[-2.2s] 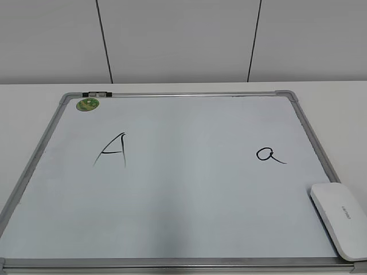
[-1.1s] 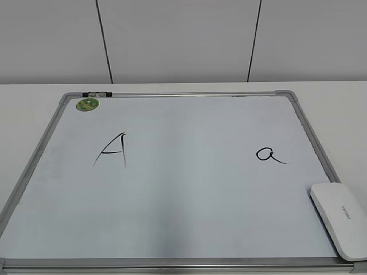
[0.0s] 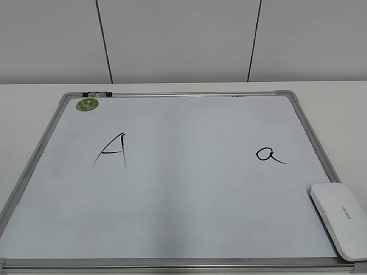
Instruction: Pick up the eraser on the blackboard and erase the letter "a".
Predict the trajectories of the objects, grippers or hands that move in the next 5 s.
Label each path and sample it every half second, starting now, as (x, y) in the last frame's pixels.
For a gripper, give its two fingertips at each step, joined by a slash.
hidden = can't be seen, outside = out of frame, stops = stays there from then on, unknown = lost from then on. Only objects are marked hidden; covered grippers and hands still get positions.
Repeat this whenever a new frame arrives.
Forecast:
robot's left gripper: outside outside outside/(13, 120) (1, 128)/(36, 130) (25, 146)/(51, 145) (25, 146)/(48, 144) (29, 146)/(46, 144) (34, 148)/(47, 146) (37, 152)/(47, 150) (42, 151)/(45, 150) (43, 151)/(45, 150)

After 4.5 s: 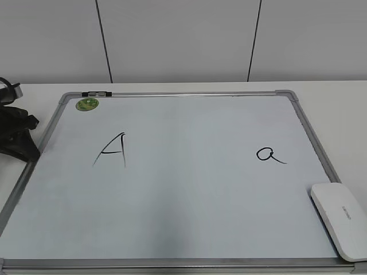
robot's right gripper: outside outside outside outside outside (345, 212)/outside (336, 218)/outside (328, 217)/(365, 213) (325, 224)/(360, 221) (326, 225)/(357, 222) (326, 224)/(357, 221)

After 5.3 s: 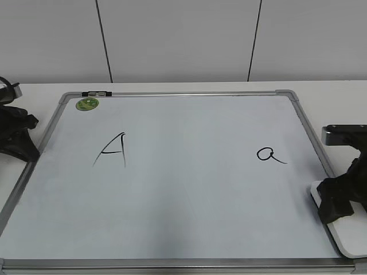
white eraser: (343, 218) (343, 177) (320, 143) (301, 145) (285, 151) (270, 155) (255, 159) (269, 155) (290, 145) (301, 110) (315, 119)
robot's right gripper: (326, 221)/(357, 218) (327, 183)/(359, 180) (304, 132)/(333, 130) (285, 143)/(309, 141) (273, 151)/(296, 147) (253, 157)/(275, 151) (236, 163)/(256, 154) (248, 158)/(270, 152) (275, 148)/(298, 143) (281, 107)/(307, 103) (298, 116)/(326, 115)

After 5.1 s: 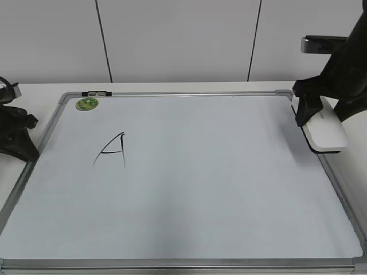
white eraser: (319, 124) (312, 137) (309, 143) (309, 143) (309, 146) stops
robot's left gripper: (43, 151)/(45, 150) (43, 151)/(45, 150) (43, 151)/(45, 150) (43, 151)/(45, 150) (43, 151)/(45, 150) (43, 151)/(46, 150) (38, 152)/(49, 149) (27, 115)/(50, 108) outside/(15, 43) outside outside
robot's right gripper: (300, 122)/(329, 122) (294, 140)/(321, 140) (293, 141)/(318, 141) (292, 141)/(318, 141) (292, 142)/(317, 142) (289, 143)/(317, 144) (297, 114)/(325, 113) (300, 70)/(329, 69) (350, 9)/outside outside outside

